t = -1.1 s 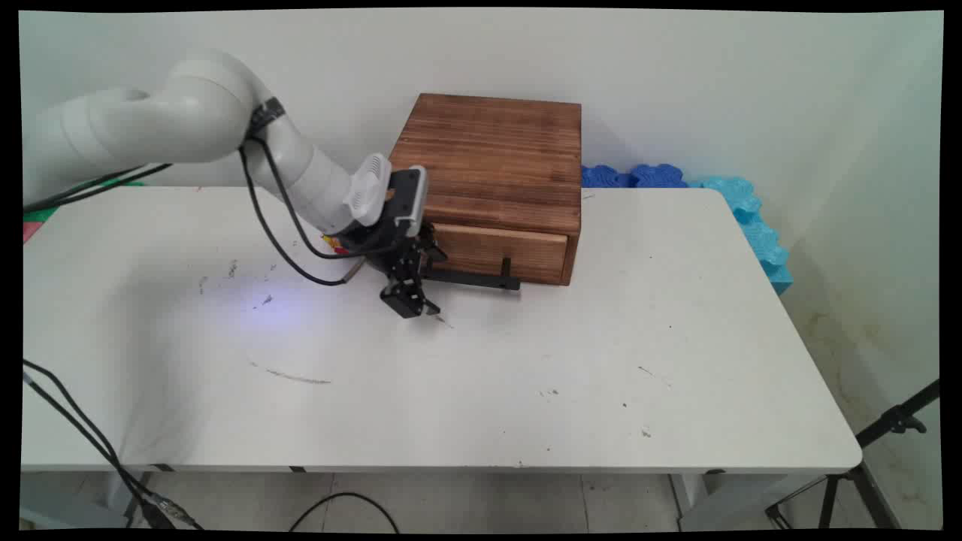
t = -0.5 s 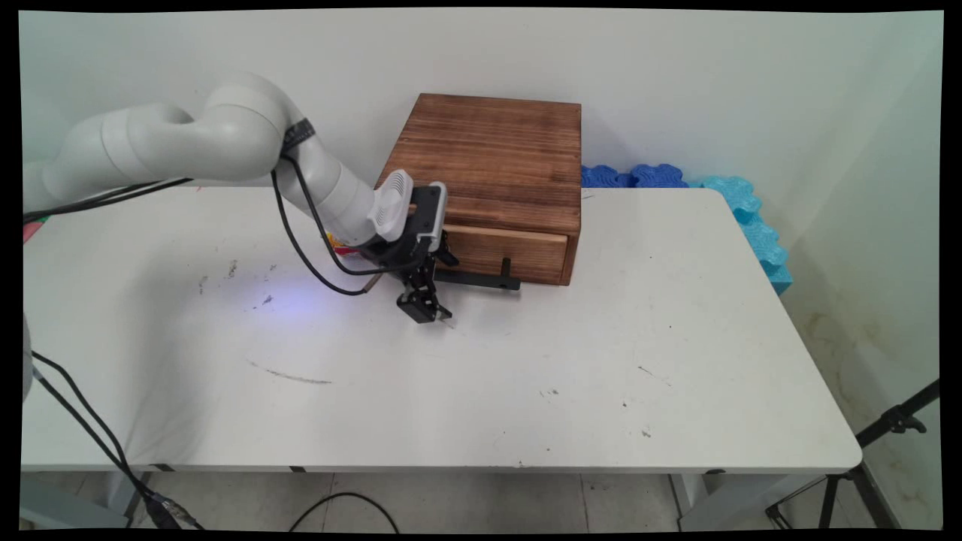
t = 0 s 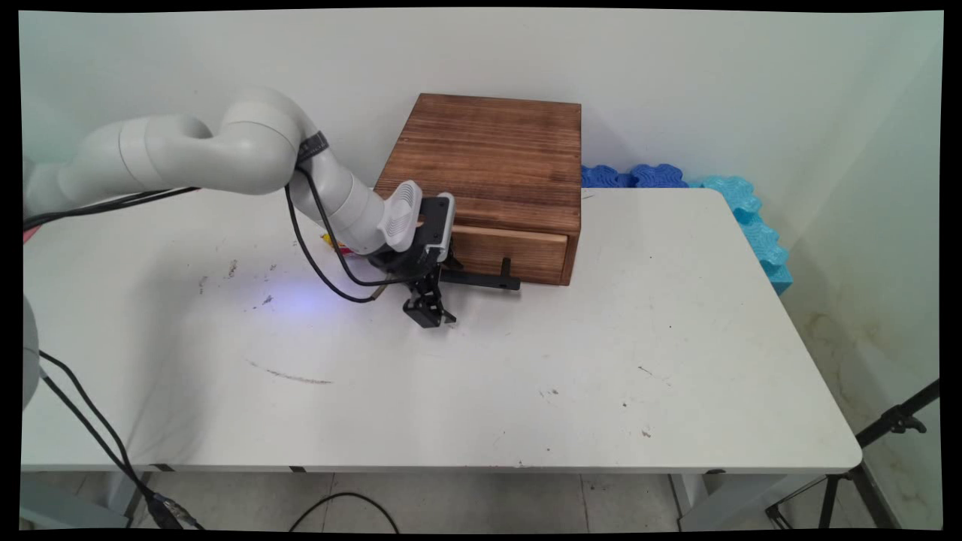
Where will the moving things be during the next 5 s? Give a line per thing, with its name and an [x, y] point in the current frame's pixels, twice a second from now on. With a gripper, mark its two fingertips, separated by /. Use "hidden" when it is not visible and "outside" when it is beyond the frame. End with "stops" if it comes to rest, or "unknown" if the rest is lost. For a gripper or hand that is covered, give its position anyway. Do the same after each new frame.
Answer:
wooden drawer with black handle: [479, 200] [479, 204] [478, 208] [477, 215] [475, 229] [473, 243] [470, 258] [467, 277] [464, 297] [461, 311] [458, 320]
blue snack pack: hidden hidden hidden hidden hidden hidden [502, 263] [500, 282] [497, 299] [495, 312] [493, 322]
dark green and orange packet: hidden hidden hidden hidden hidden hidden [480, 229] [476, 244] [473, 258] [471, 269] [469, 277]
black robot gripper: [461, 266]/[455, 320] [461, 272]/[455, 326] [460, 277]/[454, 332] [458, 287]/[452, 343] [453, 304]/[446, 363] [448, 322]/[441, 383] [443, 343]/[435, 407] [436, 368]/[427, 436] [431, 393]/[420, 466] [427, 410]/[415, 486] [425, 422]/[412, 500]

